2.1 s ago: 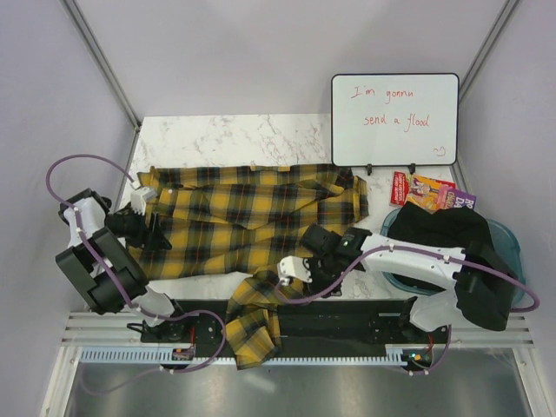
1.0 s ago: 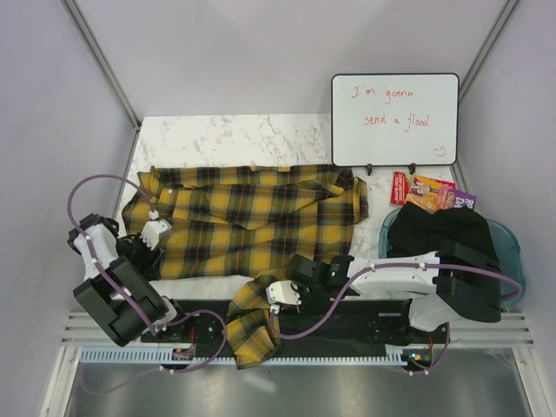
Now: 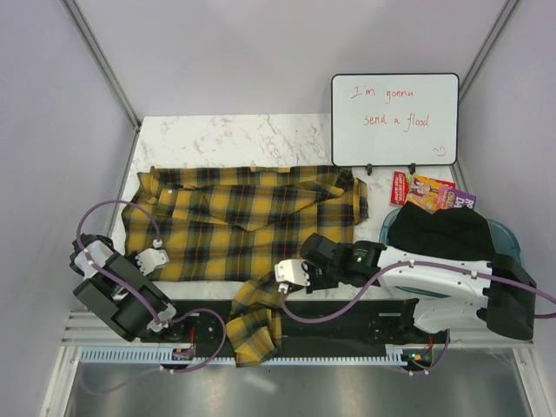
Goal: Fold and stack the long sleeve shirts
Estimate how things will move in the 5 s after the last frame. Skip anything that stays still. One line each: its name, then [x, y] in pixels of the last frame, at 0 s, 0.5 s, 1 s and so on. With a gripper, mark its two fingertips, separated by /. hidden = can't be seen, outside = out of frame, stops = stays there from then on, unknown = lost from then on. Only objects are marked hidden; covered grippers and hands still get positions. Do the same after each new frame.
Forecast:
yellow plaid long sleeve shirt: [245, 232] [245, 233] [246, 231] [246, 227] [246, 225] [246, 225] [246, 225] [246, 225] [247, 224] [250, 220] [255, 215]
robot's left gripper: [131, 283]/[134, 290] [130, 283]/[130, 283] [127, 268]/[127, 268] [122, 235]/[122, 235] [149, 270]/[155, 281] [136, 271]/[141, 282] [133, 274]/[137, 285] [136, 279]/[140, 290] [139, 288]/[139, 288] [126, 264]/[126, 264] [136, 218]/[136, 218]
robot's right gripper: [314, 279]/[314, 279] [319, 274]/[319, 274] [323, 263]/[323, 263] [323, 230]/[323, 230] [321, 231]/[321, 231] [321, 231]/[321, 231] [321, 231]/[321, 231] [322, 231]/[322, 231] [323, 235]/[323, 235] [329, 233]/[329, 233] [330, 204]/[330, 204]

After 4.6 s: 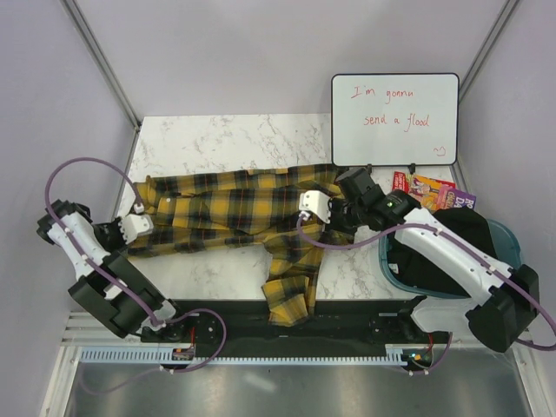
robot's left gripper: [126, 252]/[126, 252] [137, 213]/[137, 213] [145, 205]/[145, 205] [143, 202]/[143, 202] [146, 204]/[146, 204] [143, 203]/[146, 206] [236, 151]/[242, 169] [310, 180]/[314, 196] [315, 188]/[315, 188] [311, 185]/[311, 185] [310, 178]/[310, 178]
robot's right gripper: [330, 227]/[330, 227] [329, 198]/[329, 198] [327, 200]/[327, 200] [326, 189]/[326, 189] [324, 191]/[324, 191] [320, 192]/[323, 183] [346, 197]/[347, 197] [342, 209]/[342, 209] [344, 215]/[344, 215] stops

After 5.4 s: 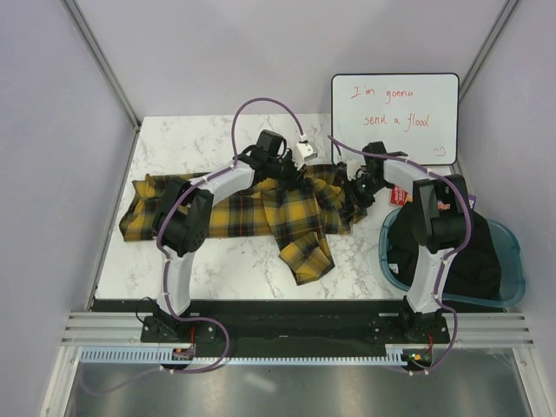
robot's left gripper: [303, 182]/[305, 186] [215, 168]/[227, 176] [159, 224]/[170, 227] [163, 226]/[177, 232] [177, 190]/[193, 210] [180, 188]/[197, 208] [177, 172]/[195, 187] [172, 164]/[193, 177] [175, 183]/[195, 191] [140, 217]/[162, 220] [119, 237]/[142, 239]
robot's right gripper: [345, 217]/[346, 216] [345, 212]/[348, 210] [342, 222]/[343, 221] [348, 236]/[354, 231] [316, 267]/[323, 254] [313, 265]/[313, 265] [284, 107]/[284, 107] [285, 93]/[285, 93] [261, 105]/[280, 85] [337, 197]/[346, 189] [345, 247]/[355, 240]

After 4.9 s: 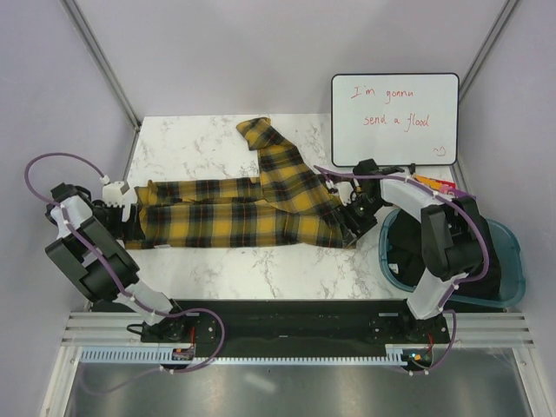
robot's left gripper: [120, 235]/[144, 237] [122, 243]/[145, 244] [129, 247]/[146, 248] [126, 243]/[126, 243] [118, 242]/[118, 242] [122, 222]/[134, 230] [174, 185]/[185, 194] [174, 203]/[186, 212] [175, 204]/[187, 212] [173, 197]/[186, 206] [173, 180]/[187, 187]
robot's right gripper: [344, 246]/[354, 239] [346, 250]/[354, 244] [348, 246]/[348, 246] [352, 234]/[352, 234] [358, 237]/[358, 237] [353, 233]/[357, 229] [317, 172]/[326, 168] [298, 167]/[308, 163] [294, 162]/[294, 162] [286, 162]/[295, 157] [264, 127]/[280, 121]

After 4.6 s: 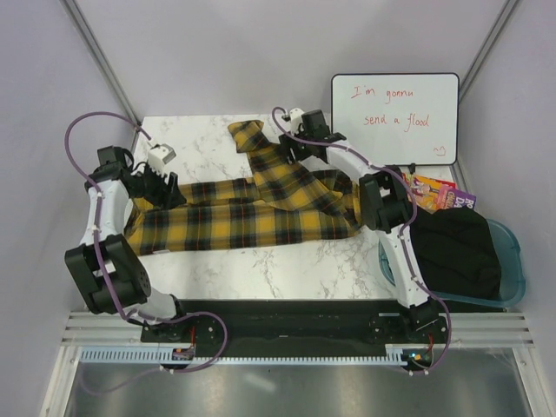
yellow plaid long sleeve shirt: [250, 205] [250, 206] [250, 206] [249, 208] [245, 215] [245, 215] [244, 215] [243, 215] [244, 215] [245, 213] [246, 210]
robot's left gripper: [173, 192]/[186, 200] [173, 180]/[187, 187] [172, 177]/[186, 183] [163, 187]/[180, 188] [168, 205]/[183, 204] [178, 219]/[193, 216] [178, 231]/[189, 219] [174, 236]/[184, 222] [176, 244]/[180, 242] [206, 153]/[206, 153] [241, 101]/[241, 101]
robot's right gripper: [283, 159]/[296, 152] [262, 127]/[277, 123] [261, 143]/[261, 143] [227, 163]/[227, 163] [252, 228]/[256, 211] [238, 209]/[240, 207] [203, 235]/[207, 233] [197, 252]/[201, 246] [230, 191]/[236, 185] [295, 164]/[305, 159] [323, 177]/[331, 169]

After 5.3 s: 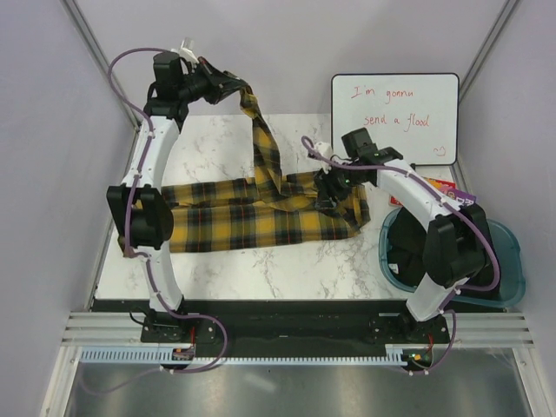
yellow plaid long sleeve shirt: [247, 208] [244, 207] [242, 207] [241, 208] [242, 211] [244, 213] [244, 215] [229, 215] [220, 214] [217, 212] [217, 210]
robot's left gripper: [244, 84]/[244, 84] [198, 135]/[198, 135] [173, 165]/[173, 165] [159, 170]/[159, 170] [151, 199]/[151, 199] [144, 220]/[153, 218] [175, 208]/[181, 210] [137, 247]/[142, 248] [144, 224]/[159, 231] [153, 245]/[166, 254] [151, 247]/[163, 257]
robot's right gripper: [317, 206]/[323, 198] [327, 216]/[331, 212] [337, 230]/[339, 228] [339, 229]/[340, 228] [339, 229]/[339, 229] [331, 223]/[334, 220] [317, 217]/[320, 215] [282, 218]/[285, 214] [309, 195]/[318, 188] [316, 215]/[316, 215] [313, 190]/[318, 186]

